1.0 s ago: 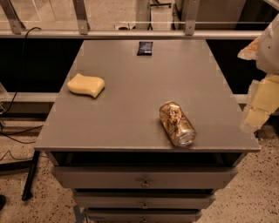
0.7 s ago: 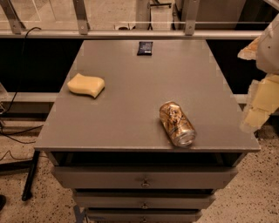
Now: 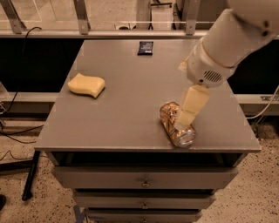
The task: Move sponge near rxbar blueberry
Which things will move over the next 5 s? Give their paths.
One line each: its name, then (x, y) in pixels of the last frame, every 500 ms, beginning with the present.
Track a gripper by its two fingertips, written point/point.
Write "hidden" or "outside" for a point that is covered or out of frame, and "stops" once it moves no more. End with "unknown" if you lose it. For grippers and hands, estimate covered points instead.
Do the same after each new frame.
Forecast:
yellow sponge: (86, 85) (86, 85) (86, 85) (86, 85) (86, 85) (86, 85) (86, 85) (91, 80) (106, 61) (114, 59) (138, 52)
robot gripper: (180, 127)/(180, 68) (153, 125)/(158, 68) (136, 120)/(145, 65) (113, 111)/(124, 63) (101, 105)/(112, 66) (94, 100)/(103, 72) (87, 96)/(95, 77) (94, 88)/(100, 72) (109, 70)/(114, 54) (117, 67)/(122, 52) (140, 61)/(145, 47)

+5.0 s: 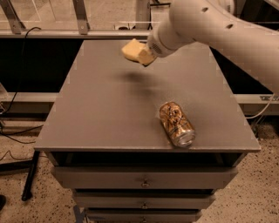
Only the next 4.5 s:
yellow sponge: (138, 52) (151, 50) (164, 49) (172, 48) (171, 50) (168, 52) stops
robot gripper: (140, 61)/(145, 47) (152, 58)/(156, 45) (164, 56)/(168, 43) (171, 55)/(175, 43) (170, 56)/(174, 44) (166, 59)/(173, 43) (159, 61)/(173, 40) (159, 61)/(179, 37) (168, 61)/(194, 34) (174, 62)/(211, 30)

